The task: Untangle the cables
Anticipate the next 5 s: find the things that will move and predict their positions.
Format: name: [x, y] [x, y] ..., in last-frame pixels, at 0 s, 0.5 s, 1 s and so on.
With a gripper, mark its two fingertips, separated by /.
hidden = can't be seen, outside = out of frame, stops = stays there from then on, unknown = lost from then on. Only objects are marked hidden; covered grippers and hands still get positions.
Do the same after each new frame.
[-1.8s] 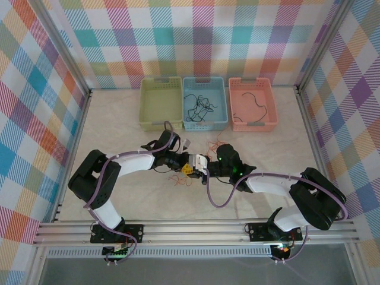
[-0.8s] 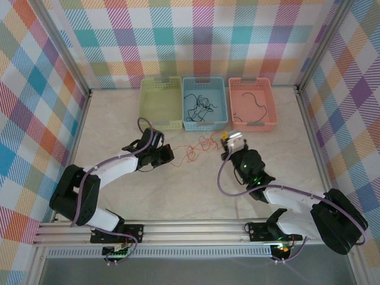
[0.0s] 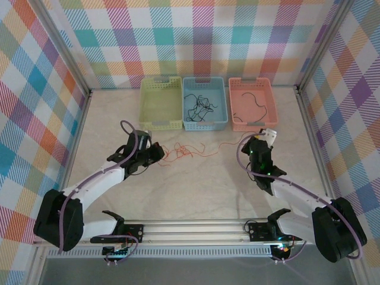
long orange cable: [199, 150] [177, 153] [167, 144] [164, 124] [161, 105] [166, 99] [167, 99] [165, 100] [163, 101] [170, 95] [178, 89]
short orange cable: [180, 152] [181, 154] [176, 160] [177, 159] [171, 154] [171, 151] [171, 161] [171, 174] [171, 188] [173, 166] [176, 163]
robot's left gripper: [162, 152]/[162, 152] [163, 131]/[163, 131] [163, 112]/[163, 112] [155, 78]/[155, 78] [150, 48]/[151, 48] [162, 49]/[162, 49] [165, 50]/[165, 50] [151, 39]/[151, 39] [153, 37]/[153, 37] [166, 37]/[166, 37] [176, 32]/[176, 32]
robot's right gripper: [255, 136]/[256, 136] [216, 140]/[224, 136] [211, 140]/[220, 136] [213, 140]/[228, 135] [209, 142]/[223, 136] [179, 170]/[185, 156] [178, 169]/[185, 155] [179, 168]/[184, 157] [176, 178]/[178, 164] [174, 184]/[175, 168] [174, 178]/[178, 162]

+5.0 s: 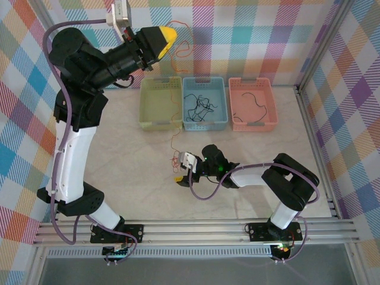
long orange cable: [178, 89] [183, 86] [146, 68] [106, 102] [156, 55] [154, 76] [164, 105] [168, 107] stops
short orange cable: [176, 163] [178, 163] [177, 163] [190, 152] [190, 152] [190, 152] [190, 152] [189, 151] [188, 152] [186, 157] [185, 155]
robot's left gripper: [176, 32]/[176, 32] [181, 32]/[181, 31] [126, 19]/[126, 19] [98, 9]/[98, 9] [151, 12]/[151, 12] [158, 27]/[158, 27] [168, 79]/[172, 77] [155, 97]/[169, 90] [164, 137]/[174, 133] [167, 154]/[176, 152] [180, 166]/[186, 165]
robot's right gripper: [174, 178]/[177, 162] [175, 171]/[179, 159] [181, 162]/[182, 161] [194, 151]/[195, 151] [195, 152]/[195, 151] [194, 152]/[195, 151] [194, 152]/[194, 152] [193, 152]/[194, 151] [191, 152]/[192, 152] [186, 157]/[187, 156] [186, 157]/[186, 157]

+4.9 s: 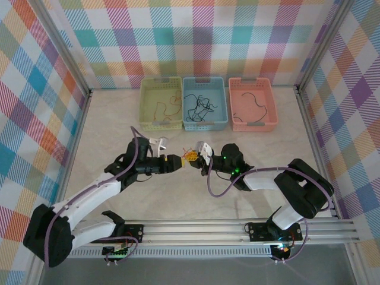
short orange cable: [186, 156] [184, 153] [181, 150] [175, 148] [174, 153] [177, 157] [183, 159] [185, 158] [183, 150] [178, 141] [176, 141]
robot's left gripper: [177, 164]/[184, 162] [182, 159]/[185, 159] [172, 142]/[172, 142] [166, 143]/[166, 143] [169, 146]/[169, 146] [177, 152]/[177, 152] [184, 154]/[184, 154] [173, 157]/[173, 157] [170, 152]/[170, 152] [171, 132]/[171, 132] [176, 126]/[176, 126]
robot's right gripper: [186, 157]/[186, 157] [186, 158]/[186, 157] [197, 146]/[206, 138] [198, 147]/[206, 139] [196, 152]/[204, 139] [187, 155]/[194, 142] [187, 149]/[192, 143] [213, 134]/[217, 132] [218, 133]/[223, 132] [205, 142]/[211, 137] [178, 151]/[182, 143]

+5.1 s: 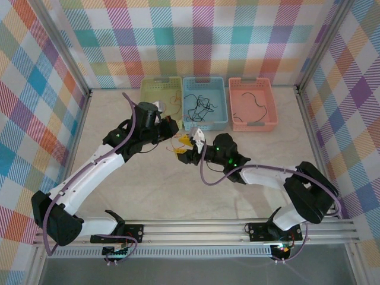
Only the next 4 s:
short orange cable: [176, 142] [176, 135] [173, 135] [170, 123] [145, 99] [161, 105] [164, 109] stops
robot's left gripper: [177, 126]/[177, 126] [177, 126]/[178, 125] [173, 115]/[173, 115] [150, 95]/[151, 95] [147, 73]/[147, 73] [157, 80]/[158, 80] [151, 108]/[166, 98] [114, 135]/[135, 128] [123, 146]/[143, 145]
robot's right gripper: [175, 149]/[180, 140] [164, 135]/[169, 128] [168, 142]/[170, 139] [179, 150]/[182, 146] [189, 155]/[197, 145] [189, 154]/[197, 145] [189, 154]/[199, 144] [221, 130]/[239, 124] [251, 145]/[270, 144]

